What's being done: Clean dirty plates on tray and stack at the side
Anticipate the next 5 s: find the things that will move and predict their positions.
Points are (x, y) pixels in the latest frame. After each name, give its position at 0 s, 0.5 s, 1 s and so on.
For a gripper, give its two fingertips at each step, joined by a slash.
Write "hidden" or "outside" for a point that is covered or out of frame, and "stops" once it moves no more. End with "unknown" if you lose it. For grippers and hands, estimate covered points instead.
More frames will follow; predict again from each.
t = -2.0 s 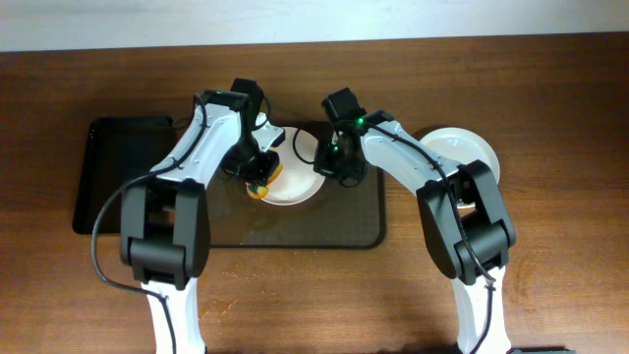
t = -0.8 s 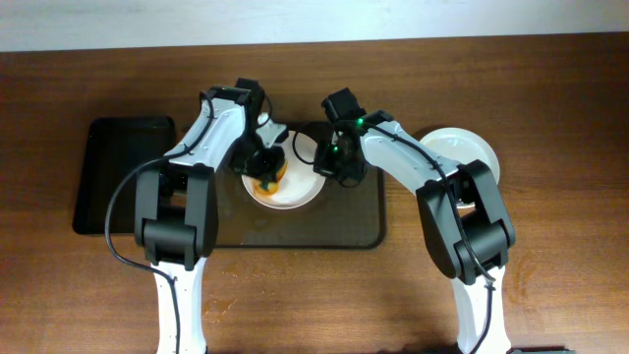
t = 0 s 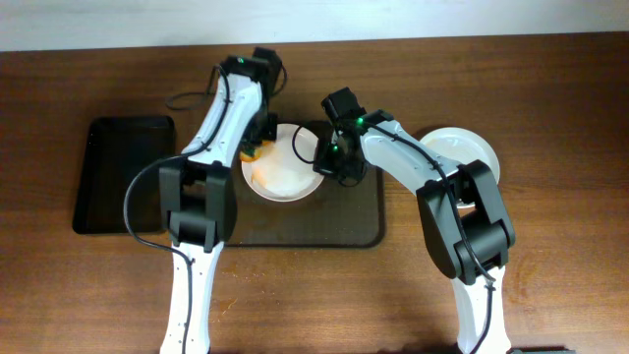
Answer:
white plate: (282, 162) (281, 163) (314, 144) (329, 124) (301, 161) (289, 179) (285, 163) (271, 159) (259, 159) (272, 166) (278, 159)
orange and green sponge: (254, 148) (237, 117) (238, 116) (242, 121) (264, 143) (264, 185) (265, 164) (256, 155) (248, 153) (245, 165) (264, 171)
robot's left gripper: (252, 145)/(252, 145) (239, 111)/(239, 111) (240, 109)/(240, 109) (240, 108)/(240, 108) (264, 126)/(264, 126) (271, 193)/(271, 193) (257, 155)/(257, 155) (240, 145)/(240, 145) (250, 151)/(250, 151) (243, 157)/(243, 157) (285, 193)/(285, 193)
robot's right gripper: (323, 172)/(324, 173) (321, 170)/(321, 170) (357, 131)/(357, 131) (363, 114)/(363, 114) (349, 154)/(349, 154) (329, 177)/(329, 177) (326, 172)/(326, 172) (323, 175)/(324, 175) (283, 160)/(302, 162) (314, 163)/(314, 163) (318, 162)/(318, 162)

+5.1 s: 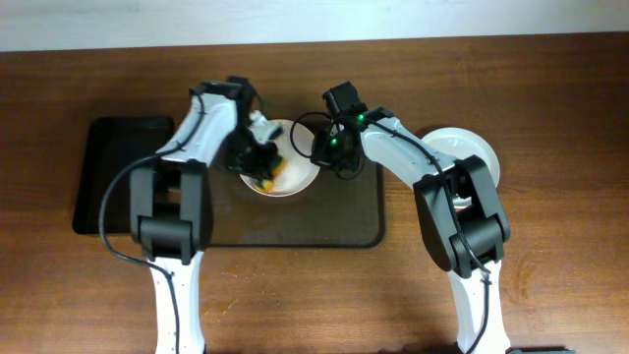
white plate: (279, 157) (313, 140) (342, 125) (402, 134) (455, 167) stops
orange and green sponge: (269, 172) (251, 140) (237, 114) (230, 117) (191, 132) (127, 160) (135, 168) (142, 174) (142, 174) (142, 174) hidden
robot's left gripper: (271, 178)/(271, 178) (239, 109)/(239, 109) (241, 114)/(241, 114) (240, 115)/(240, 115) (176, 119)/(176, 119) (130, 156)/(130, 156) (93, 130)/(143, 116) (98, 95)/(156, 83) stops
robot's right gripper: (319, 162)/(319, 162) (339, 166)/(340, 166) (364, 120)/(365, 120) (482, 126)/(482, 126) (480, 166)/(503, 183) (406, 145)/(439, 155) (415, 139)/(452, 148) (477, 120)/(541, 129) (488, 108)/(563, 97) (447, 207)/(497, 204) (443, 213)/(493, 212)

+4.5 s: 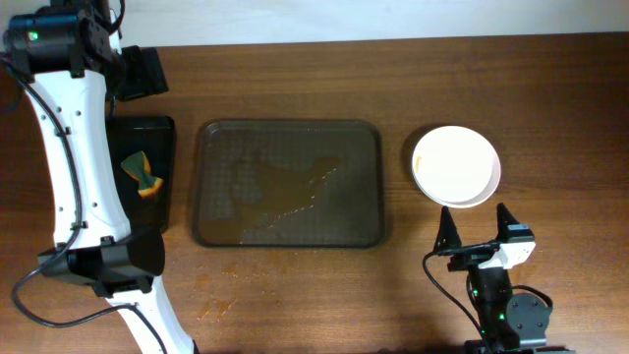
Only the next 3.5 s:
robot's left gripper: (99, 96)/(156, 83) (99, 96)/(156, 83) (122, 70)/(176, 64) (137, 161)/(193, 159) (145, 209)/(203, 211) (156, 221)/(210, 225) stops

